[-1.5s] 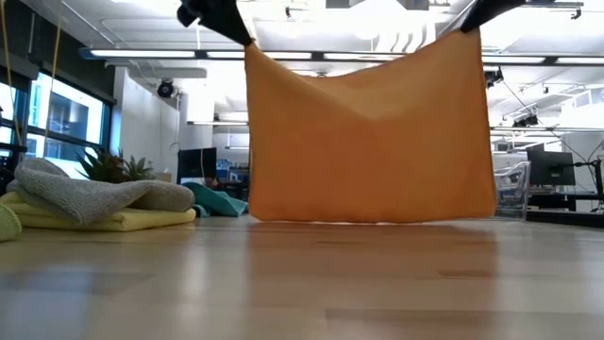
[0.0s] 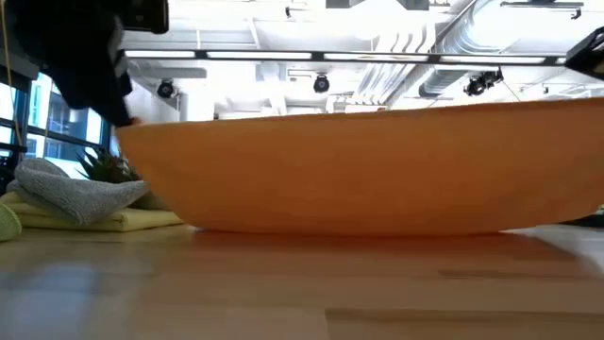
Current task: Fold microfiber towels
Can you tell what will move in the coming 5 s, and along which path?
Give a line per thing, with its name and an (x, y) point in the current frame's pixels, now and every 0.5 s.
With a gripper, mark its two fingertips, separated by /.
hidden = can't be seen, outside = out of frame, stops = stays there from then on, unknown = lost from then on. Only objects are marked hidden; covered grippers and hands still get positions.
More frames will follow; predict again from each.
orange microfiber towel: (370, 172) (387, 176) (405, 179) (415, 187) (415, 199) (415, 202) (415, 207) (413, 226) stops
robot's left gripper: (131, 131)/(131, 131) (94, 162)/(94, 162) (168, 147)/(168, 147) (230, 156)/(230, 156) (237, 161)/(237, 161) (233, 168)/(233, 168) (233, 167)/(235, 167) (233, 166)/(239, 165) (265, 137)/(271, 132) (259, 146)/(265, 133) (256, 149)/(262, 140)
robot's right gripper: outside outside outside (565, 120)/(565, 120) (535, 134)/(535, 134) (534, 158)/(534, 158) (530, 159)/(530, 159) (526, 159)/(528, 156) (502, 101)/(511, 107) (549, 146)/(561, 160) (533, 134)/(547, 150)

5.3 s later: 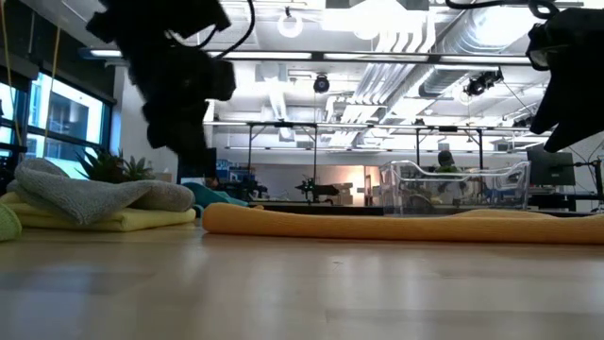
robot's left gripper: (209, 175)/(210, 174) (223, 226)/(223, 226) (269, 207)/(270, 207) (251, 149)/(251, 149) (266, 165)/(266, 165) (277, 185)/(286, 179) (285, 200)/(291, 200) (280, 213)/(283, 215) (284, 210)/(284, 210) (280, 207)/(283, 208) (275, 210)/(277, 210)
robot's right gripper: (534, 134)/(548, 151) (530, 133)/(544, 150) (516, 123)/(531, 142) (518, 123)/(533, 143) (527, 137)/(551, 157) (517, 141)/(540, 159) (517, 141)/(539, 158) (509, 138)/(532, 156) stops

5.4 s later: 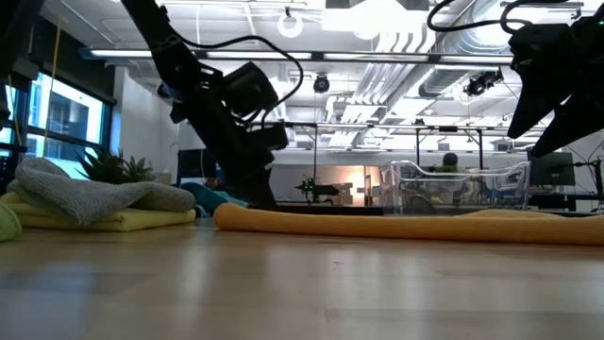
orange microfiber towel: (419, 226) (417, 224) (403, 213) (393, 205) (412, 218) (413, 226) stops
robot's left gripper: (277, 216)/(278, 217) (284, 194)/(284, 194) (267, 196)/(267, 196) (256, 124)/(256, 124) (267, 185)/(267, 185) (264, 206)/(264, 206) (264, 204)/(265, 204) (253, 201)/(263, 201) (256, 101)/(268, 91) (247, 48)/(248, 22) (242, 42)/(239, 16)
robot's right gripper: (511, 139)/(534, 156) (513, 140)/(536, 157) (523, 141)/(543, 157) (528, 145)/(548, 159) (529, 145)/(548, 160) (526, 143)/(546, 158) (526, 143)/(547, 159) (526, 143)/(547, 159) (504, 133)/(522, 148) (467, 96)/(479, 115) (461, 86)/(472, 107)

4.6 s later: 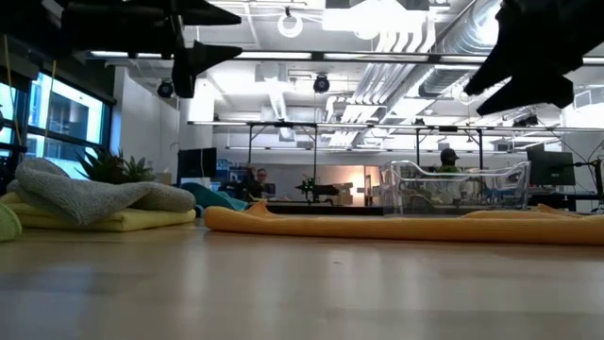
orange microfiber towel: (413, 226) (413, 226) (413, 226) (413, 226) (413, 226) (413, 226) (413, 226) (417, 226) (438, 225) (464, 216) (441, 202)
robot's right gripper: (465, 93)/(477, 113) (459, 83)/(470, 105) (456, 88)/(469, 111) (455, 86)/(466, 108) (512, 128)/(541, 156) outside (566, 225)/outside (526, 227)/(567, 244) (577, 237)/(583, 239) (562, 176)/(563, 176) (464, 152)/(464, 152)

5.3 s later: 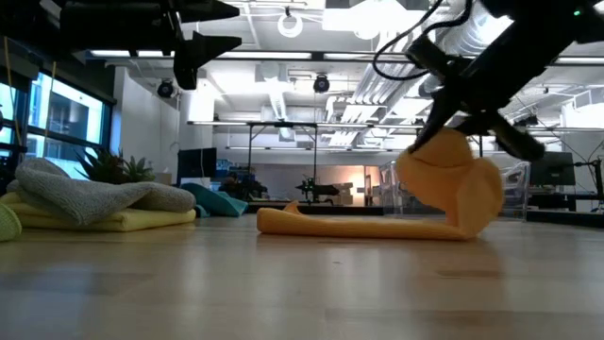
orange microfiber towel: (408, 203) (387, 208) (383, 196) (379, 189) (370, 196) (364, 203) (360, 208) (356, 213) (355, 214) (361, 215) (386, 218)
robot's left gripper: (242, 38)/(240, 12) (242, 40)/(240, 14) (241, 40)/(240, 14) (242, 40)/(240, 14) (241, 40)/(240, 14) (241, 40)/(240, 14) (241, 40)/(240, 14) (241, 40)/(240, 14) outside outside outside
robot's right gripper: (412, 156)/(412, 156) (369, 163)/(369, 163) (366, 129)/(366, 129) (369, 125)/(369, 125) (352, 144)/(353, 145) (328, 102)/(344, 135) (384, 69)/(399, 102) (433, 115)/(445, 138) (348, 146)/(348, 146) (315, 211)/(315, 211) (360, 240)/(360, 240)

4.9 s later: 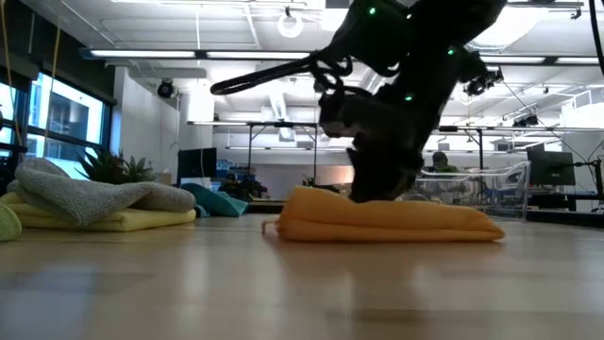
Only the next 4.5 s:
orange microfiber towel: (385, 218) (391, 219) (391, 219) (391, 219) (389, 219) (387, 219) (384, 204) (380, 185) (320, 112) (207, 97)
robot's left gripper: outside outside outside (274, 28)/(274, 21) (277, 161)/(277, 161) (275, 233)/(275, 233) (273, 240)/(273, 240) (251, 48)/(251, 48) outside outside
robot's right gripper: (354, 239)/(354, 239) (344, 151)/(344, 151) (466, 154)/(476, 167) (457, 183)/(498, 229) (438, 198)/(478, 247) (421, 211)/(464, 253) (424, 231)/(442, 247) (411, 161)/(411, 161) (341, 51)/(341, 52) (223, 40)/(223, 40)

